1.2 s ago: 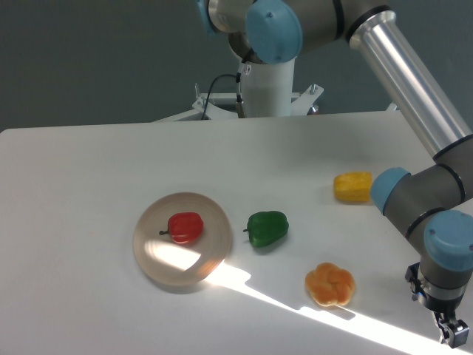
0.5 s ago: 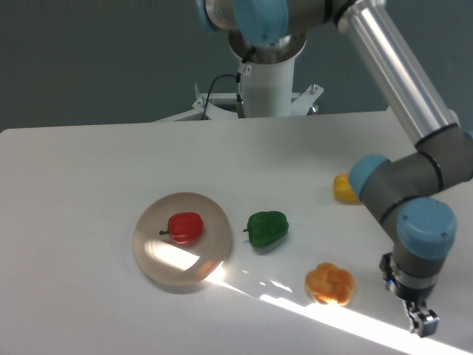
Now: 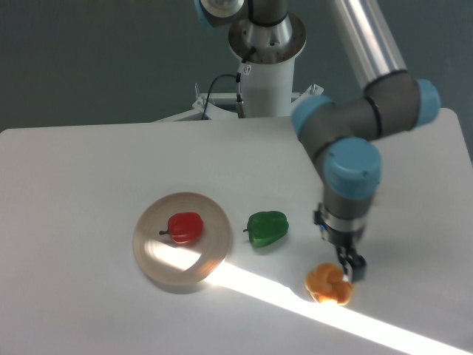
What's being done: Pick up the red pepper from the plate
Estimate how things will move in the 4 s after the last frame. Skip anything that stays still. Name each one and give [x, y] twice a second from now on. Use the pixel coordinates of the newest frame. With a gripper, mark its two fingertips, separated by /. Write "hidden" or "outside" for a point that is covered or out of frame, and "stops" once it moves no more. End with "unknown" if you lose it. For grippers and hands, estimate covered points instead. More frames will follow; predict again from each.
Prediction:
robot gripper: [356, 279]/[346, 271] [298, 261]/[283, 250] [239, 242]/[220, 228] [202, 234]/[182, 218] [195, 239]/[176, 222] [195, 242]/[176, 224] [195, 242]/[177, 225] stops

